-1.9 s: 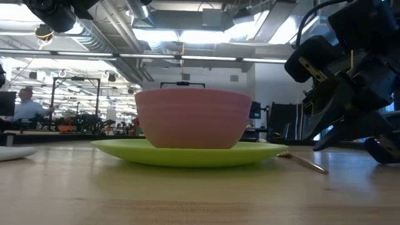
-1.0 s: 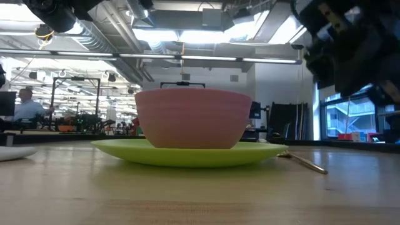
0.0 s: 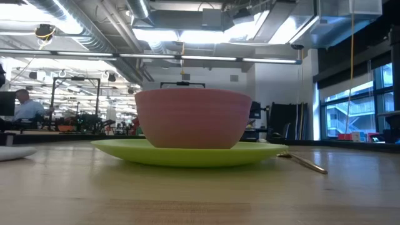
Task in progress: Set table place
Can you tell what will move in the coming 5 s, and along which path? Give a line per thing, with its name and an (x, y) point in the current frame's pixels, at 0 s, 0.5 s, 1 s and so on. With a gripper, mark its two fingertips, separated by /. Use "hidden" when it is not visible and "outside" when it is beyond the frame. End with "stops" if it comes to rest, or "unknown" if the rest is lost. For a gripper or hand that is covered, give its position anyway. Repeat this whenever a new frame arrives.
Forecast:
robot's left gripper: outside outside (207, 3)/outside (235, 44)/(241, 38) (258, 101)/(267, 94) (271, 115)/(281, 107) (254, 125)/(264, 120) (244, 85)/(253, 79) outside outside outside
robot's right gripper: outside outside outside (295, 33)/(297, 34) (293, 28)/(295, 30) (294, 28)/(295, 30) (291, 34)/(293, 36) (316, 63)/(320, 64) (282, 110)/(287, 112) (264, 134)/(269, 135) (267, 143)/(272, 144)

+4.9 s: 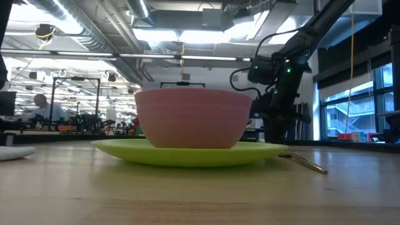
metal spoon: (270, 144) (270, 144) (273, 145) (274, 76) (275, 8) (265, 50) (246, 71) (238, 74) (227, 90) (232, 102) (231, 104)
robot's right gripper: (267, 144)/(272, 145) (269, 151)/(274, 152) (275, 149)/(275, 149) (281, 72)/(281, 72) outside (271, 69)/(271, 70) (246, 73)/(246, 74) (239, 75)/(240, 76) (230, 92)/(231, 93) (237, 110)/(237, 110) (222, 109)/(226, 114)

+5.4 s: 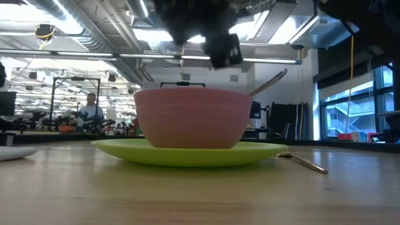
robot's left gripper: outside outside outside outside outside (102, 31)/(100, 17) outside outside outside outside (101, 22)/(90, 10)
robot's right gripper: (218, 57)/(221, 65) outside outside outside outside outside/(359, 1) outside outside outside outside outside

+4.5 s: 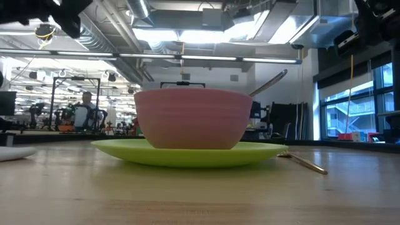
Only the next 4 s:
robot's left gripper: outside (101, 22)/(90, 10) (104, 52)/(96, 42) (105, 55)/(98, 45) stops
robot's right gripper: outside outside outside/(351, 7) stops

